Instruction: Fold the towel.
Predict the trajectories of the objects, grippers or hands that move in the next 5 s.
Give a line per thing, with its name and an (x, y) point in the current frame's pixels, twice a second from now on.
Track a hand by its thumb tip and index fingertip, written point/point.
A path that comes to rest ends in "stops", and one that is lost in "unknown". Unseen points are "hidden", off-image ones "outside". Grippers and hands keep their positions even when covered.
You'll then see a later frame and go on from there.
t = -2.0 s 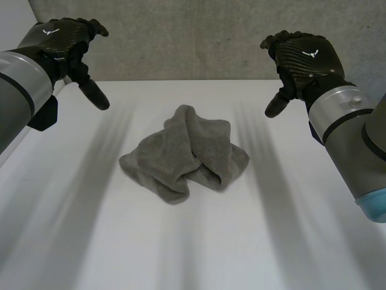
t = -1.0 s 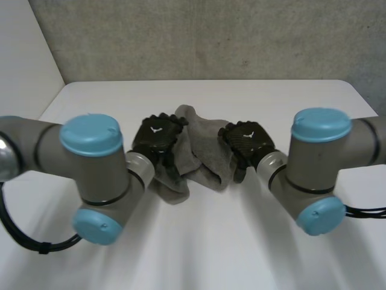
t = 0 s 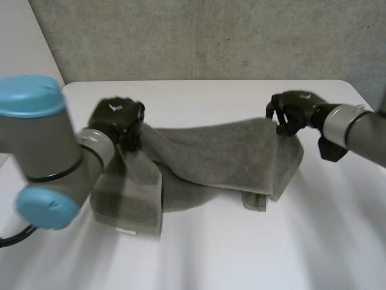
gray towel: (190, 169) (186, 171) (185, 171) (185, 171) (187, 169) (190, 167) (215, 154) (217, 170) (213, 172) (201, 177) (189, 182)
left robot hand: (133, 147)/(140, 126) (132, 151)/(140, 103) (154, 184)/(161, 129) (164, 189)/(167, 136) (164, 186)/(164, 132) (163, 183)/(160, 128) (138, 152)/(142, 133) (147, 185)/(157, 141) (166, 215)/(178, 160) (147, 198)/(157, 158) (127, 181)/(136, 156)
right robot hand: (283, 132)/(269, 117) (287, 144)/(274, 104) (276, 168)/(260, 132) (261, 174)/(252, 148) (274, 160)/(267, 139) (293, 141)/(288, 125) (326, 108)/(315, 88) (311, 124)/(300, 108) (305, 137)/(295, 120) (296, 134)/(284, 119) (286, 132)/(274, 119)

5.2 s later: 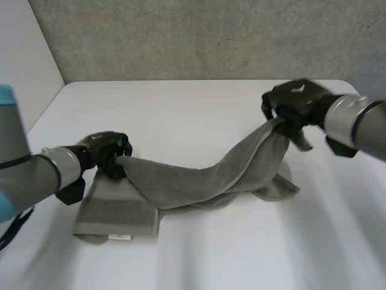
gray towel: (184, 184) (186, 185) (189, 184) (193, 183) (197, 182) (198, 182) (192, 159) (206, 57) (208, 87) (210, 117) (212, 147)
left robot hand: (119, 175)/(128, 155) (131, 192)/(140, 160) (142, 224)/(157, 167) (141, 208)/(152, 164) (139, 192)/(147, 162) (138, 179)/(144, 153) (93, 112)/(101, 98) outside outside outside (133, 192)/(144, 180)
right robot hand: (282, 131)/(270, 118) (274, 149)/(262, 135) (273, 156)/(262, 140) (273, 160)/(262, 144) (272, 165)/(261, 148) (275, 159)/(264, 143) (322, 125)/(305, 110) outside outside outside (292, 192)/(279, 171)

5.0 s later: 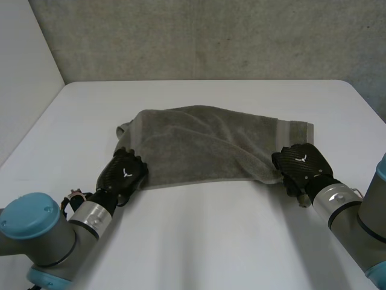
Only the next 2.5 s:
gray towel: (212, 147) (215, 142) (216, 134) (217, 137) (220, 147) (222, 153)
left robot hand: (133, 192)/(144, 180) (98, 150)/(108, 129) (90, 108)/(100, 90) (93, 117)/(103, 100) (79, 148)/(91, 127) (71, 167)/(83, 143)
right robot hand: (292, 192)/(279, 171) (324, 144)/(309, 121) (320, 93)/(306, 76) (316, 102)/(302, 86) (337, 137)/(320, 117) (350, 158)/(331, 135)

